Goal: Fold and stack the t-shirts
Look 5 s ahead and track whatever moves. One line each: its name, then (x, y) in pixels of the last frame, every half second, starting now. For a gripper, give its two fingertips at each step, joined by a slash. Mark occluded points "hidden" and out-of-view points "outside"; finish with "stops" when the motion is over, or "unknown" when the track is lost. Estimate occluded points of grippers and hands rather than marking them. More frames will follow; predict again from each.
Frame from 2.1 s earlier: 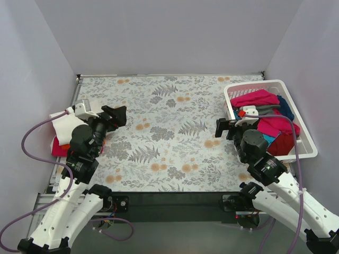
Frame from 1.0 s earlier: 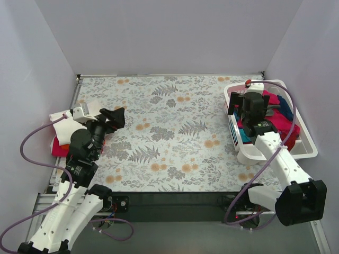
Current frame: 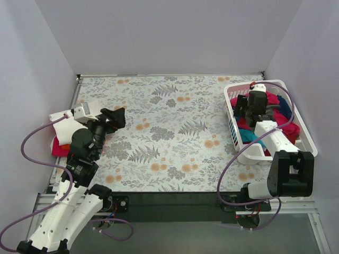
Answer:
dark grey t-shirt: (262, 110) (261, 110) (258, 110) (261, 110) (261, 110) (255, 108) (225, 98) (198, 98) (179, 120) (164, 138) (167, 136)
robot's left gripper: (107, 112)/(123, 107) (106, 113)/(122, 108) (106, 113)/(123, 108) (110, 114)/(127, 110) (110, 116)/(127, 111) (108, 117)/(126, 112) (109, 117)/(127, 112) (124, 114)/(141, 112) (140, 127)/(155, 126) (156, 152)/(170, 154) (169, 154)/(183, 157)
robot's right gripper: (239, 110)/(254, 112) (248, 109)/(250, 110) (257, 90)/(260, 90) (237, 110)/(248, 111) (237, 110)/(248, 111) (243, 110)/(245, 110) (257, 89)/(259, 89) (203, 77)/(205, 77) (183, 113)/(200, 106) (186, 129)/(201, 124) (183, 132)/(195, 128)

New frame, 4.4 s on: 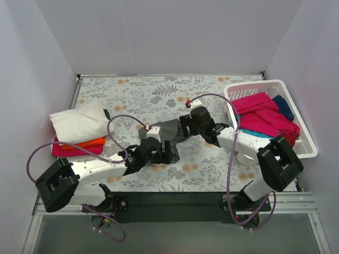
dark grey t-shirt: (163, 138) (166, 136) (169, 134) (183, 128) (173, 138) (174, 146) (174, 146) (174, 146) (174, 145) (173, 144) (171, 143)
robot's left gripper: (159, 154)/(173, 155) (171, 155)/(184, 157) (175, 154)/(177, 154) (151, 124)/(153, 124) (118, 122)/(134, 116) (147, 146)/(161, 145) (152, 152)/(161, 151) (155, 152)/(161, 152) (157, 151)/(160, 151) (152, 139)/(154, 139) (133, 114)/(136, 113)
robot's right gripper: (184, 129)/(198, 124) (182, 133)/(194, 129) (184, 133)/(185, 132) (204, 109)/(206, 109) (206, 114)/(217, 112) (201, 128)/(212, 125) (199, 137)/(209, 133) (194, 139)/(205, 135) (190, 143)/(199, 140) (196, 137)/(198, 136) (213, 131)/(215, 131)

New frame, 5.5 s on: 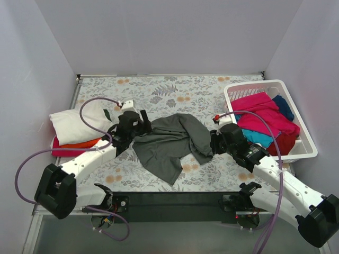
dark grey t-shirt: (170, 142) (170, 142) (169, 140) (166, 131) (165, 129) (165, 129) (164, 129) (164, 128) (167, 125) (171, 122) (171, 114)
robot's left gripper: (136, 126)/(150, 123) (153, 163)/(167, 163) (153, 157)/(167, 155) (143, 139)/(157, 136) (143, 151)/(158, 148) (145, 160)/(156, 158) (148, 158)/(150, 158) (144, 149)/(147, 148) (137, 140)/(139, 139) (117, 112)/(119, 111) (102, 91)/(104, 90)
robot's right gripper: (210, 144)/(215, 143) (205, 146)/(215, 143) (196, 148)/(205, 144) (191, 137)/(200, 135) (191, 127)/(200, 124) (192, 127)/(202, 125) (193, 142)/(202, 139) (195, 147)/(204, 144) (205, 144)/(206, 143) (227, 113)/(229, 113) (244, 100)/(247, 100)

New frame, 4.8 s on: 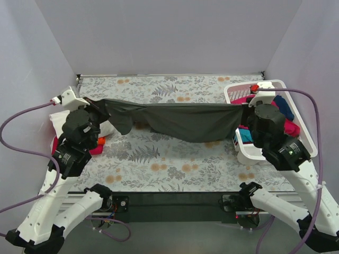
dark grey t-shirt: (174, 119) (164, 105) (155, 90) (156, 95) (166, 125) (161, 93) (167, 87) (171, 109) (171, 110) (171, 110) (166, 116)
robot's left gripper: (102, 101)/(104, 99) (113, 73)/(116, 72) (105, 39)/(108, 38) (88, 55)/(91, 55) (99, 52)/(102, 53) (124, 41)/(126, 41) (113, 63)/(116, 63) (122, 139)/(136, 132) (131, 124)/(145, 117) (143, 121)/(158, 116) (143, 131)/(157, 126)
robot's right gripper: (245, 106)/(247, 106) (219, 80)/(221, 80) (221, 48)/(223, 48) (248, 68)/(251, 67) (246, 64)/(249, 63) (208, 58)/(210, 58) (214, 67)/(216, 66) (206, 139)/(217, 134) (197, 126)/(208, 122) (189, 124)/(199, 120) (184, 120)/(194, 117)

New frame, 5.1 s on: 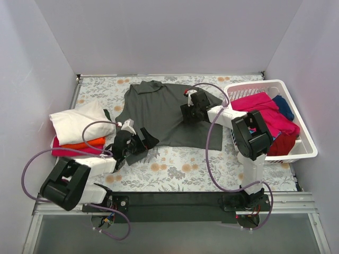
dark grey t-shirt: (165, 118) (167, 129) (167, 133) (167, 133) (167, 133) (167, 133) (166, 133) (164, 128) stops
robot's left gripper: (145, 146)/(158, 141) (139, 157)/(152, 151) (139, 136)/(155, 131) (142, 90)/(157, 85) (139, 90)/(151, 88) (142, 91)/(149, 90) (144, 91)/(146, 91) (140, 65)/(142, 65) (135, 74)/(151, 74) (138, 85)/(154, 82) (140, 113)/(155, 108)
robot's right gripper: (184, 122)/(193, 119) (189, 139)/(198, 136) (189, 146)/(199, 142) (191, 140)/(201, 136) (192, 141)/(202, 136) (192, 141)/(201, 136) (192, 141)/(201, 136) (191, 143)/(200, 138) (190, 140)/(200, 135) (192, 109)/(203, 106) (194, 102)/(204, 102)

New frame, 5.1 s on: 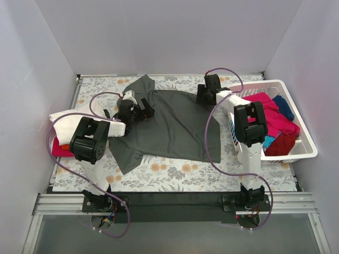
robot's left gripper: (140, 115)/(154, 110) (138, 122)/(152, 118) (142, 120)/(156, 115) (135, 105)/(151, 100) (128, 146)/(144, 139) (126, 168)/(141, 156) (120, 180)/(136, 168) (125, 182)/(138, 174) (130, 180)/(137, 177) (136, 177)/(138, 176) (136, 160)/(138, 159)
robot's right gripper: (198, 102)/(208, 103) (201, 96)/(211, 97) (198, 91)/(208, 92) (191, 83)/(202, 81) (200, 113)/(211, 111) (205, 122)/(217, 119) (204, 123)/(216, 121) (204, 123)/(216, 121) (205, 123)/(217, 121) (205, 123)/(217, 120) (205, 130)/(216, 128)

